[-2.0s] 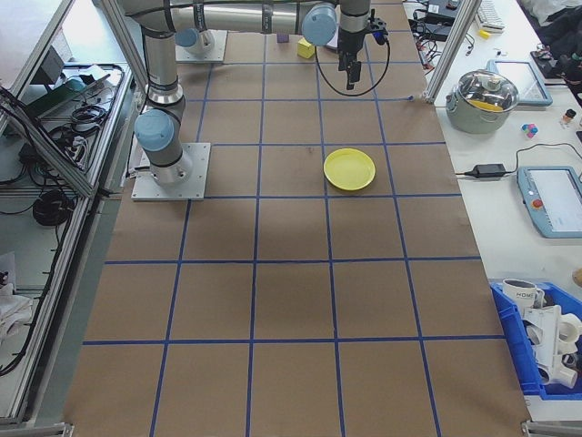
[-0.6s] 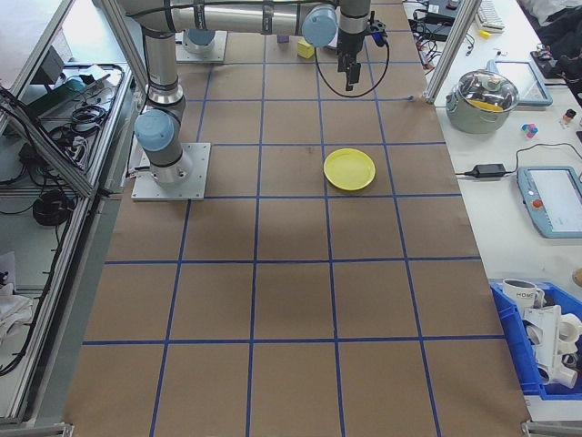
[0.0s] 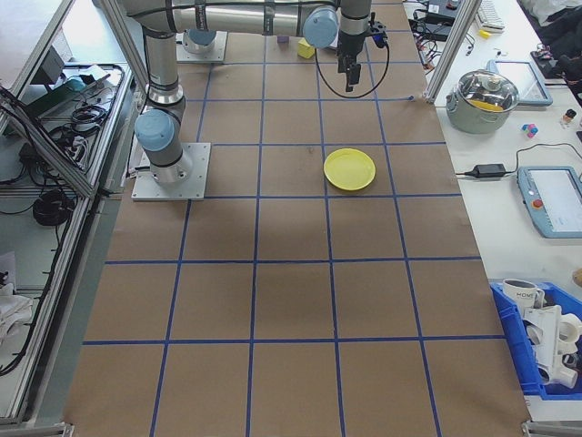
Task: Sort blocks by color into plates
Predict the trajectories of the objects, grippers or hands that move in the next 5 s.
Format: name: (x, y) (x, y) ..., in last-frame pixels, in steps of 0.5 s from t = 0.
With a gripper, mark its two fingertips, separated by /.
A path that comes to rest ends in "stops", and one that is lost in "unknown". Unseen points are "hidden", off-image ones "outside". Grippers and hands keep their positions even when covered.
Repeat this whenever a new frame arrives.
robot's left gripper: (289, 1)/(291, 11) (290, 19)/(291, 28) (288, 26)/(289, 35) (284, 35)/(284, 36) (281, 31)/(281, 31) (305, 8)/(305, 8) (335, 10)/(334, 11) (343, 17)/(343, 23) (346, 13)/(346, 24) (346, 13)/(347, 23) (333, 18)/(339, 30)

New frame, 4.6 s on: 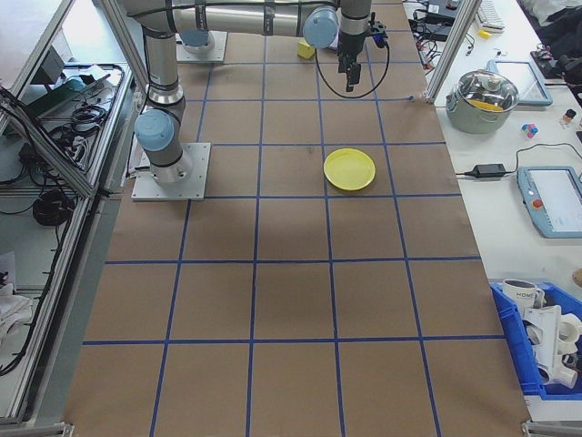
yellow block: (306, 48) (306, 48) (306, 48) (306, 48) (305, 48) (304, 49) (303, 49) (302, 62) (300, 78) (299, 88) (298, 97)
robot's left gripper: (346, 12)/(347, 23) (329, 19)/(335, 32) (314, 24)/(314, 36) (313, 29)/(307, 39) (307, 43)/(301, 49) (302, 50)/(302, 50) (300, 49)/(300, 49) (301, 52)/(301, 52) (296, 76)/(296, 76) (296, 91)/(296, 91) (294, 98)/(294, 98)

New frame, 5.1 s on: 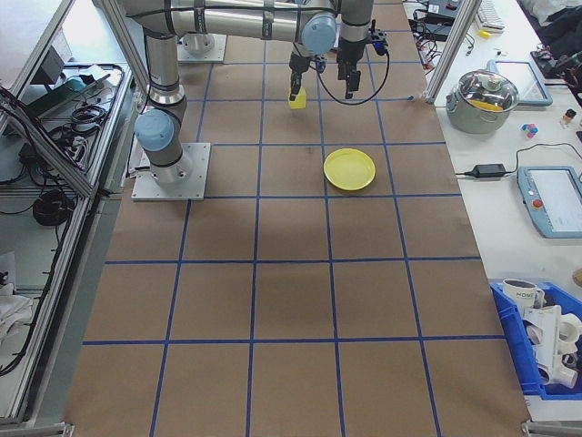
yellow block: (297, 98) (296, 101) (295, 104) (294, 106) (294, 106) (294, 106) (294, 106) (294, 106) (294, 106) (297, 104) (309, 96)
robot's left gripper: (293, 99)/(293, 99) (291, 96)/(289, 107) (298, 96)/(296, 107) (306, 69)/(305, 78) (313, 16)/(313, 25) outside outside outside outside stops
robot's right gripper: (342, 80)/(348, 97) (340, 84)/(346, 101) (338, 86)/(345, 102) (334, 84)/(342, 101) (325, 78)/(331, 97) (318, 78)/(315, 95) (314, 86)/(307, 100) (305, 91)/(299, 105) (296, 100)/(292, 110) (299, 107)/(299, 107) (308, 100)/(308, 100)

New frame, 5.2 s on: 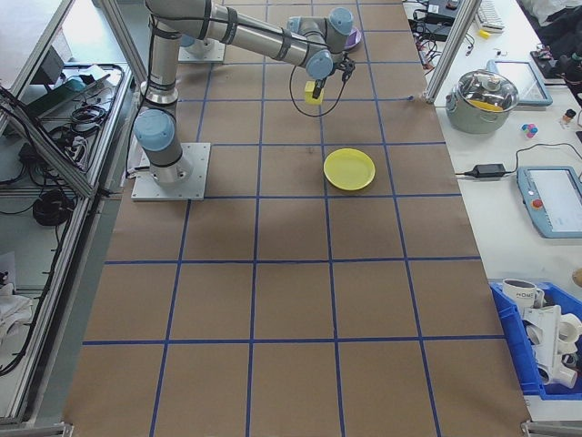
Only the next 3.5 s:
yellow block: (314, 92) (339, 114) (356, 146) (357, 167) (358, 169) stops
robot's right gripper: (318, 93)/(318, 93) (345, 114)/(345, 114) (360, 143)/(360, 144) (359, 147)/(361, 165) (359, 143)/(362, 161) (357, 123)/(360, 141) (344, 84)/(345, 102) (324, 57)/(325, 74)

